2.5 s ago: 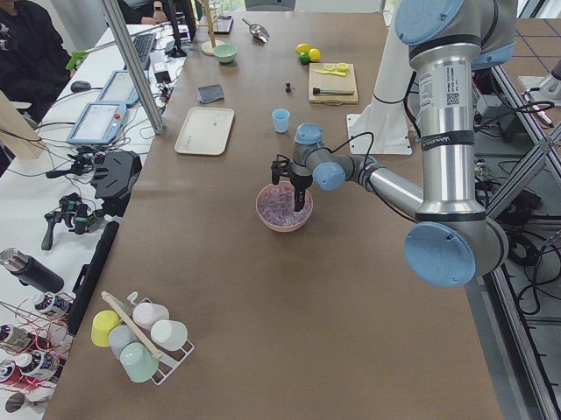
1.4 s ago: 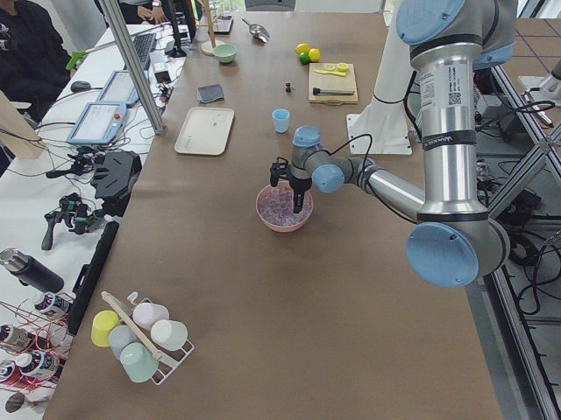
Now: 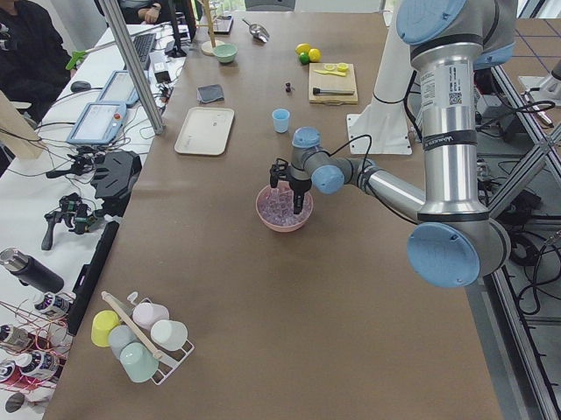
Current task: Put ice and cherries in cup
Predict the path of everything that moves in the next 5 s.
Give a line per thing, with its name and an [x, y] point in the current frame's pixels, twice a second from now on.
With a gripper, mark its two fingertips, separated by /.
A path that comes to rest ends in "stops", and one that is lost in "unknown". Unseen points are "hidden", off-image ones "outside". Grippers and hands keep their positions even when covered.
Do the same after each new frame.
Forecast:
clear ice cube: [296, 213] [296, 213] [296, 213] [291, 204] [283, 193] [274, 151] [268, 111] [279, 106] [283, 109] [281, 114] hidden
robot's left gripper: [296, 214]/[296, 206] [296, 215]/[296, 206] [295, 214]/[296, 207] [296, 211]/[296, 206] [284, 196]/[284, 190] [260, 149]/[260, 143] [265, 109]/[265, 103] [279, 103]/[279, 98] [279, 110]/[279, 105] stops

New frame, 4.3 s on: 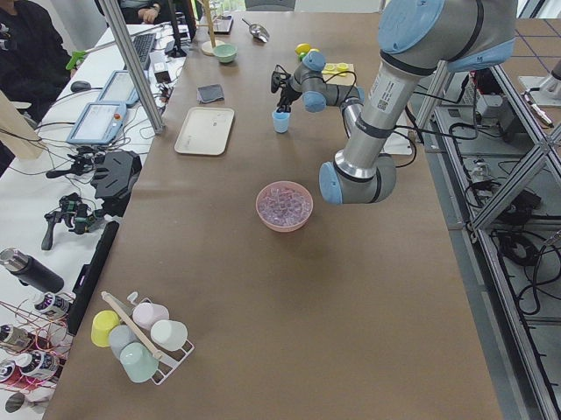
robot's left gripper: [278, 113]/[278, 108] [282, 112]/[282, 107] [278, 113]/[280, 99] [253, 117]/[256, 99] [219, 143]/[223, 125] [201, 156]/[207, 137] [201, 157]/[207, 138] [201, 160]/[207, 140] stops
robot's right gripper: [280, 0]/outside [280, 1]/outside [280, 0]/outside [273, 3]/outside [267, 28]/[266, 22] [283, 69]/[277, 62] [291, 83]/[279, 77] [291, 84]/[278, 78] [290, 86]/[278, 80] stops

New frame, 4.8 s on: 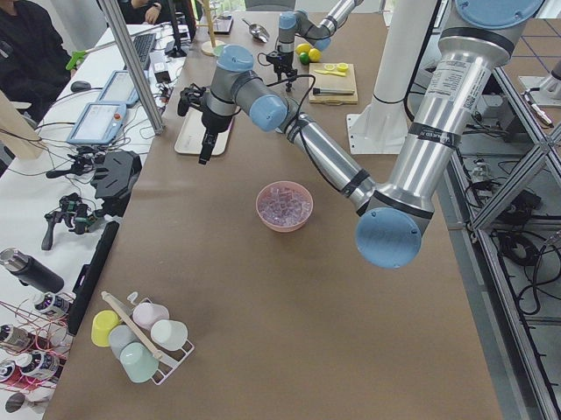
dark cherries: [288, 87] [288, 87] [288, 87] [288, 88] [288, 88] [287, 88] [284, 89] [279, 90] [273, 91] [276, 97] [281, 104]
robot's left gripper: [202, 163]/[208, 143] [202, 164]/[208, 144] [201, 165]/[207, 145] [201, 165]/[206, 145] [201, 165]/[206, 145] [199, 166]/[204, 146] [198, 166]/[204, 146] [198, 168]/[204, 148] [198, 171]/[203, 151] [198, 174]/[202, 154] [198, 181]/[203, 161]
robot's right gripper: [289, 87]/[279, 82] [288, 87]/[281, 83] [290, 88]/[282, 83] [291, 88]/[284, 84] [291, 88]/[285, 85] [290, 88]/[287, 86] [289, 87]/[286, 85] [282, 86]/[279, 85] [276, 87]/[273, 85] [280, 93]/[277, 92] [289, 106]/[286, 104]

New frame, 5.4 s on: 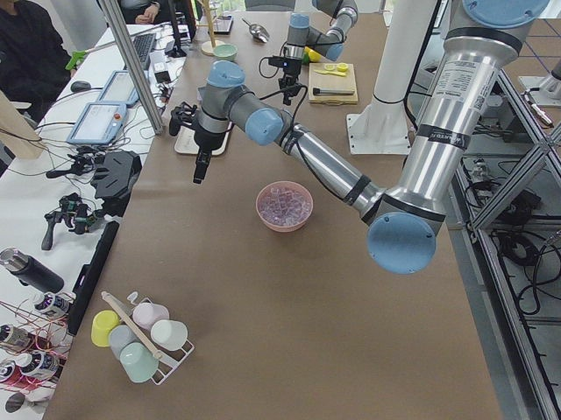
robot's left gripper: [197, 182]/[202, 162] [196, 183]/[201, 162] [196, 182]/[201, 162] [195, 182]/[200, 161] [198, 181]/[203, 160] [192, 189]/[197, 168] [198, 217]/[205, 195] [215, 274]/[224, 244] [236, 307]/[241, 273] [244, 317]/[247, 282] [242, 314]/[246, 280]
robot's right gripper: [288, 106]/[285, 105] [284, 107]/[282, 106] [283, 109]/[280, 107] [286, 109]/[277, 104] [274, 90]/[267, 85] [262, 59]/[259, 53] [268, 29]/[263, 21] [278, 6]/outside [281, 4]/outside [284, 4]/outside [286, 3]/outside

